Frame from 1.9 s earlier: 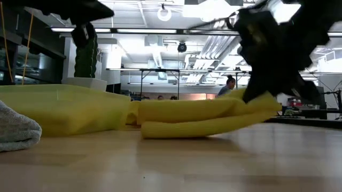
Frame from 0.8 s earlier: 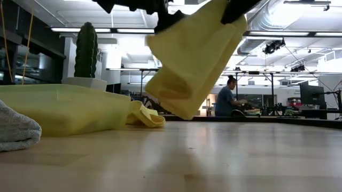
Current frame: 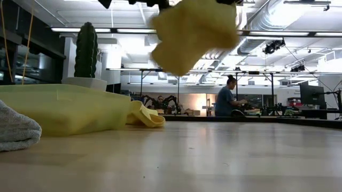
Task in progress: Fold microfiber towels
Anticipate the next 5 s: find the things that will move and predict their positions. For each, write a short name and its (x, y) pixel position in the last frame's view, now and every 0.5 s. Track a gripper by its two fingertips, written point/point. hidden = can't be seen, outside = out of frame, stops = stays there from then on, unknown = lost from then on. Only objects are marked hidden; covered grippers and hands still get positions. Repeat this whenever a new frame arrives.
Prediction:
yellow microfiber towel: (192, 33) (186, 35) (181, 36) (155, 44) (117, 54) (58, 68) (67, 88) (75, 97) stops
robot's left gripper: (208, 6)/outside (204, 21)/outside (195, 7)/outside (193, 7)/(193, 6) (122, 22)/(122, 22) (71, 50)/(71, 50) (81, 74)/(81, 74) (94, 95)/(90, 93) (102, 65)/(93, 55) outside outside
robot's right gripper: (217, 11)/(217, 11) (210, 2)/(210, 2) (213, 5)/(213, 5) (210, 0)/(210, 3) (236, 4)/(235, 12) (235, 3)/(235, 12) (235, 2)/(236, 12) (234, 2)/(236, 12) (235, 3)/(236, 12) (245, 6)/(243, 14) (244, 11)/(243, 16)

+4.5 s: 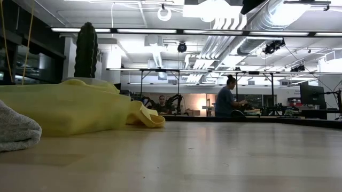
teal microfiber towel: hidden hidden hidden hidden (246, 74) (219, 98) (258, 121) (263, 127) (265, 129) (265, 130) (263, 127)
robot's left gripper: outside outside outside outside outside (225, 57)/(225, 57) (233, 46)/(244, 33) (198, 38)/(202, 24) (151, 13)/outside (147, 14)/outside (148, 20)/(148, 4)
robot's right gripper: (245, 6)/(243, 14) (244, 11)/(243, 16) (245, 12)/(242, 15) (275, 1)/(266, 7) outside outside outside/(271, 1) (268, 47)/(272, 57) (238, 100)/(247, 106) (238, 111)/(246, 115) (246, 111)/(247, 111)

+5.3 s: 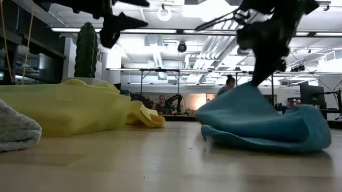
teal microfiber towel: (262, 123) (269, 108) (283, 114) (285, 122) (286, 127) (286, 129) (279, 124) (270, 128) (267, 134) stops
robot's left gripper: (148, 24)/(149, 6) (211, 68)/(220, 49) (215, 128)/(216, 128) (195, 139)/(195, 139) (223, 83)/(223, 83) (268, 104)/(268, 104) (229, 139)/(229, 139) (186, 125)/(186, 125) (187, 102)/(187, 101) (239, 95)/(246, 90) (241, 115)/(249, 115)
robot's right gripper: (255, 84)/(255, 84) (284, 60)/(284, 60) (326, 62)/(326, 62) outside outside outside outside outside outside outside outside

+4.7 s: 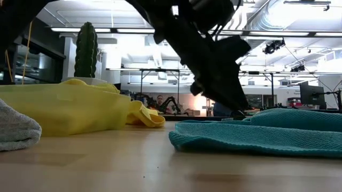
teal microfiber towel: (267, 134) (267, 134) (265, 134) (262, 132) (261, 132) (261, 132) (260, 133) (254, 132) (245, 129) (242, 129) (242, 129)
robot's left gripper: (238, 109)/(246, 107) (241, 119)/(247, 120) (228, 115)/(228, 115) (216, 100)/(216, 100) (216, 100)/(216, 100) (216, 100)/(216, 100) (215, 100)/(215, 100) (184, 110)/(184, 110) (175, 107)/(175, 107) (180, 108)/(180, 108) (183, 108)/(183, 108)
robot's right gripper: outside outside outside (333, 85)/outside (328, 110)/(338, 108) (336, 127)/(339, 124) outside (316, 130)/(316, 129) (282, 121)/(284, 120) (300, 126)/(310, 124) (293, 127)/(300, 125)

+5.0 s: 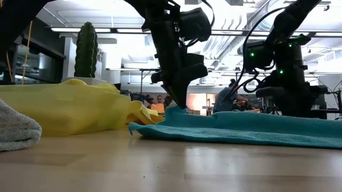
teal microfiber towel: (242, 129) (242, 129) (242, 129) (242, 129) (244, 125) (250, 115) (252, 109) (252, 108) (248, 112) (245, 118) (243, 122)
robot's left gripper: (183, 108)/(183, 108) (183, 108)/(183, 108) (185, 108)/(185, 108) (185, 109)/(185, 109) (183, 100)/(183, 100) (187, 72)/(187, 72) (185, 67)/(185, 67) (171, 63)/(171, 63) (155, 72)/(155, 72) (134, 100)/(134, 100) (138, 100)/(131, 99)
robot's right gripper: (293, 127)/(300, 125) (295, 126)/(298, 126) (294, 128)/(304, 126) (296, 129)/(298, 128) (293, 101)/(293, 101) (302, 74)/(302, 74) (327, 45)/(327, 45) outside outside outside outside

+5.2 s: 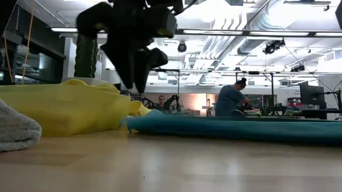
teal microfiber towel: (242, 129) (238, 131) (244, 132) (256, 134) (254, 134) (252, 134) (251, 134) (248, 133) (243, 133) stops
robot's left gripper: (140, 92)/(130, 89) (181, 86)/(176, 82) (187, 108)/(185, 106) (199, 138)/(206, 136) (194, 81)/(199, 73) (166, 109)/(166, 105) (157, 124)/(157, 122) (151, 129)/(151, 129) (146, 130)/(146, 130) stops
robot's right gripper: outside (326, 100)/(328, 108) outside/(335, 138) outside outside outside/(333, 106) (334, 105)/(328, 109) outside outside outside (327, 121)/(328, 121)

